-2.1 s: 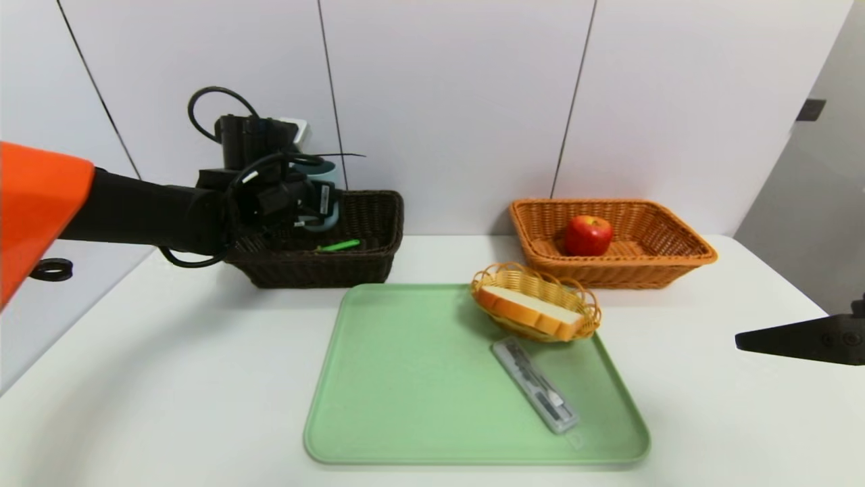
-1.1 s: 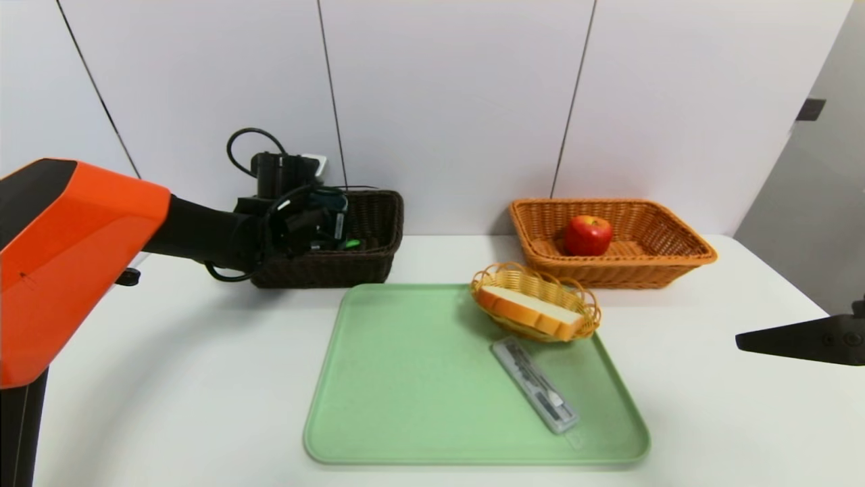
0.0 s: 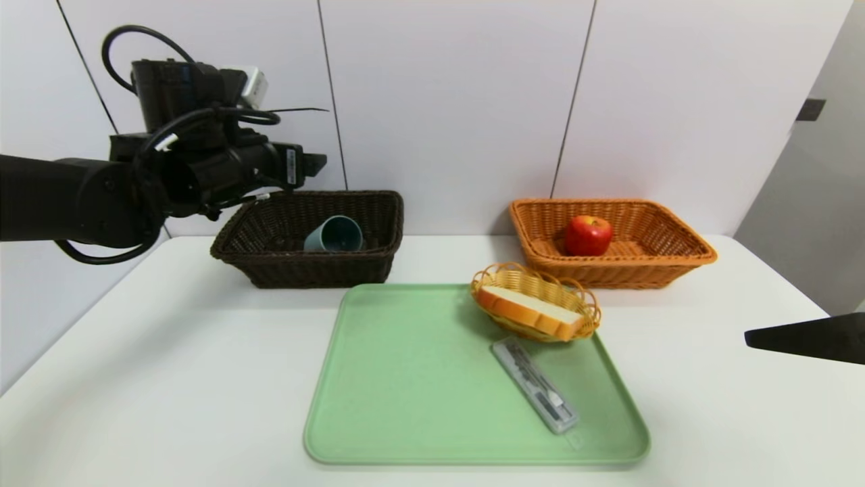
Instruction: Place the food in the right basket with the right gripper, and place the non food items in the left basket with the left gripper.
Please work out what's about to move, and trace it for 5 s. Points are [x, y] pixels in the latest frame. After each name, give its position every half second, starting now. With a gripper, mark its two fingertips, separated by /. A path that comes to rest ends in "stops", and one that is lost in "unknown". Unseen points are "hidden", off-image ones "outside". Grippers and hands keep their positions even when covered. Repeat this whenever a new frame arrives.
robot's left gripper: [263, 153]/[323, 159] [227, 122]/[298, 129] [278, 155]/[354, 169] [339, 241]/[411, 277] [373, 274]/[445, 317] [377, 282]/[448, 331] [375, 283]/[447, 333] [373, 283]/[444, 337] [358, 283]/[430, 340] stops
robot's right gripper: [765, 346]/[839, 341] [791, 349]/[861, 342] [810, 348]/outside [808, 347]/outside [801, 348]/outside [736, 326]/[800, 300] [679, 356]/[713, 283] [633, 363]/[650, 278] [578, 360]/[598, 284] [561, 359]/[581, 288] [550, 342]/[575, 276]

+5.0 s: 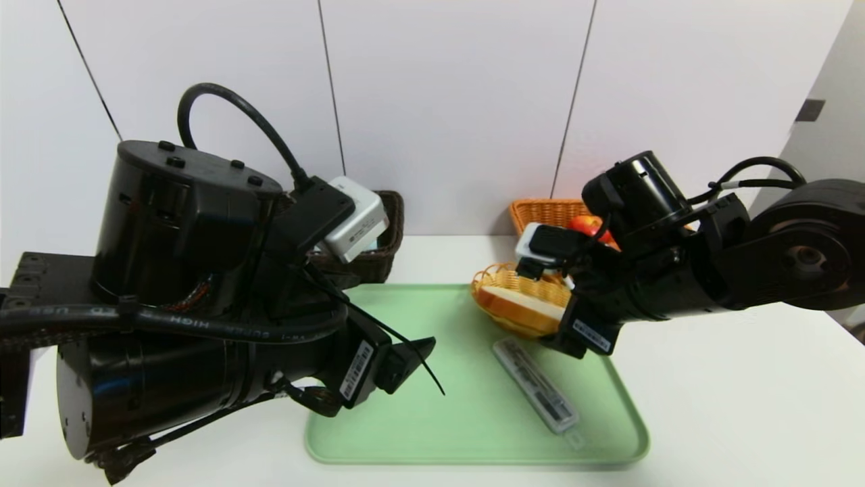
slice of bread: [531, 311] [531, 309] [532, 306] [533, 299] [533, 284] [534, 269] [564, 229] [602, 182] [613, 185] [617, 196] [621, 201]
robot's left gripper: [359, 284]/[431, 340] [359, 284]/[431, 340] [358, 282]/[430, 339] [357, 281]/[430, 338] [357, 281]/[429, 337] [356, 280]/[429, 337] [354, 275]/[428, 330] [350, 271]/[424, 327] [346, 268]/[421, 322] [338, 264]/[413, 316] [334, 265]/[409, 317]
robot's right gripper: [550, 342]/[575, 276] [550, 330]/[577, 266] [552, 322]/[581, 258] [556, 320]/[574, 278] [561, 311]/[562, 309] [558, 289]/[559, 287] [593, 224]/[595, 222] [640, 182]/[642, 180] [659, 186]/[660, 184] [647, 199]/[648, 197] [662, 203]/[663, 201]

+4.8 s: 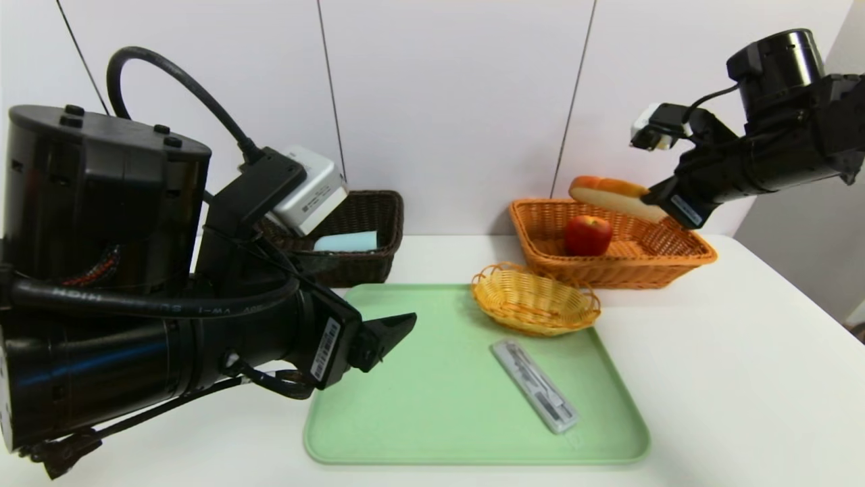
slice of bread: [619, 199] [623, 204] [613, 213] [605, 226] [601, 237] [600, 238] [601, 246] stops
robot's left gripper: [336, 264]/[411, 316] [327, 266]/[402, 318] [324, 264]/[399, 316] [320, 265]/[396, 316] [321, 268]/[396, 320] [319, 267]/[393, 318] [318, 266]/[392, 316] [312, 263]/[387, 311] [304, 254]/[381, 301] [321, 255]/[397, 295] [389, 271]/[464, 303]
robot's right gripper: [653, 199]/[654, 198] [658, 201]/[659, 200] [640, 205]/[641, 204] [638, 221]/[638, 220] [632, 233]/[632, 232] [630, 235]/[631, 234] [627, 242]/[636, 222] [638, 221]/[658, 187] [683, 211]/[721, 184] [762, 291]/[813, 266] [785, 334]/[842, 307]

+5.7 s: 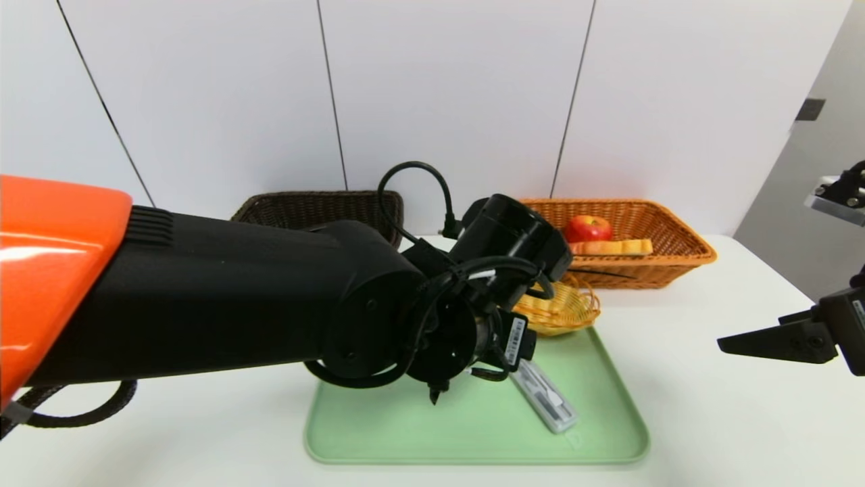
clear plastic compass case: [535, 386] [535, 386] [535, 386] hidden hidden hidden hidden hidden hidden hidden [504, 380]
robot's left gripper: [444, 312]/[520, 335] [451, 331]/[533, 345] [463, 355]/[546, 377] [479, 357]/[560, 381] [504, 350]/[587, 378] [497, 356]/[574, 382] [492, 357]/[566, 382] [490, 361]/[563, 386] [504, 366]/[546, 381] [510, 368]/[532, 375] [499, 363]/[521, 370]
robot's right gripper: [737, 350]/[796, 326] [726, 354]/[784, 330] [727, 369]/[784, 344] [721, 374]/[779, 349] [721, 382]/[778, 356] [722, 391]/[778, 364] stops

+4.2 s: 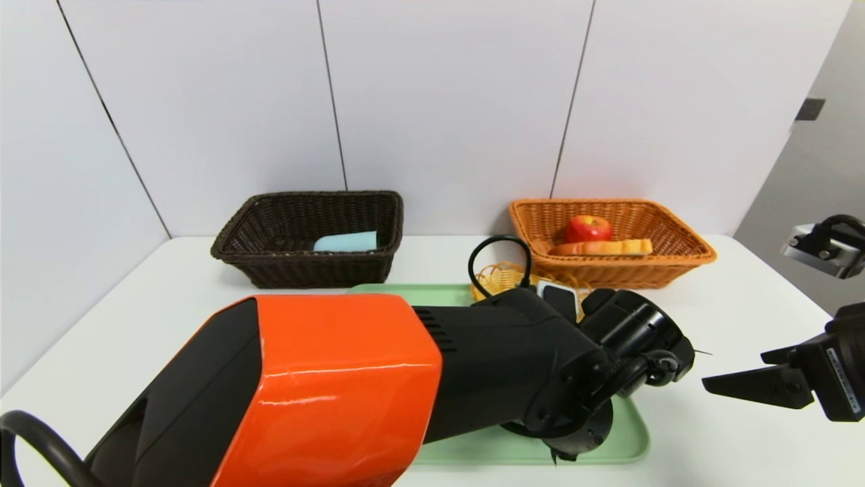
clear plastic compass case: hidden hidden [485, 375] [404, 311] [317, 215] [288, 181] [291, 195] [296, 212] [293, 233] [293, 249] [293, 249]
robot's left gripper: [512, 369]/[539, 378] [508, 365]/[530, 372] [485, 364]/[509, 373] [391, 301]/[417, 309] [305, 195]/[328, 203] [289, 165]/[304, 177] [291, 188]/[298, 202] [307, 206]/[313, 218] [297, 212]/[307, 230] [285, 197]/[309, 225] [232, 181]/[284, 193]
robot's right gripper: [721, 392]/[777, 364] [722, 391]/[778, 363] [722, 390]/[778, 362] [723, 383]/[780, 355] [724, 382]/[780, 352] [724, 373]/[781, 344] [726, 374]/[782, 344] [731, 376]/[787, 345] [729, 378]/[785, 346] [731, 377]/[787, 345] [753, 361]/[814, 333]

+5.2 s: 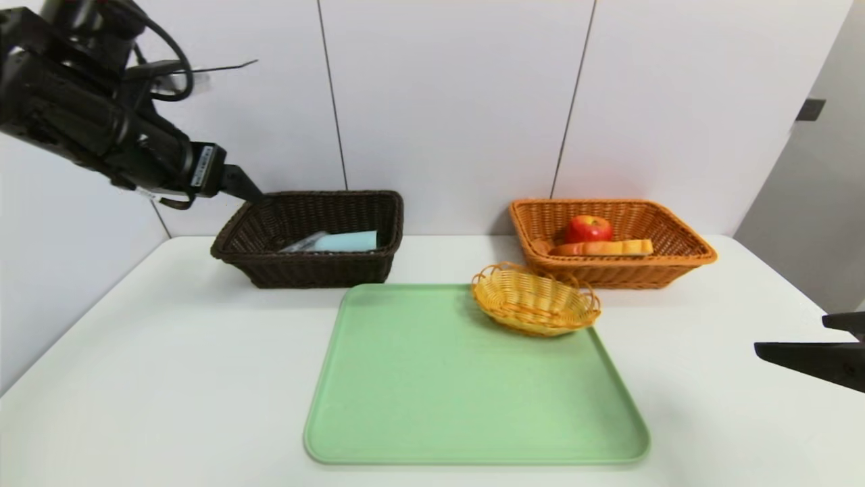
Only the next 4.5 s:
robot's left gripper: [190, 195]/[255, 200] [29, 316]/[129, 322] outside/[20, 446] outside outside outside outside outside outside outside
robot's right gripper: [778, 356]/[843, 326] [848, 389]/outside outside outside outside outside outside outside outside outside

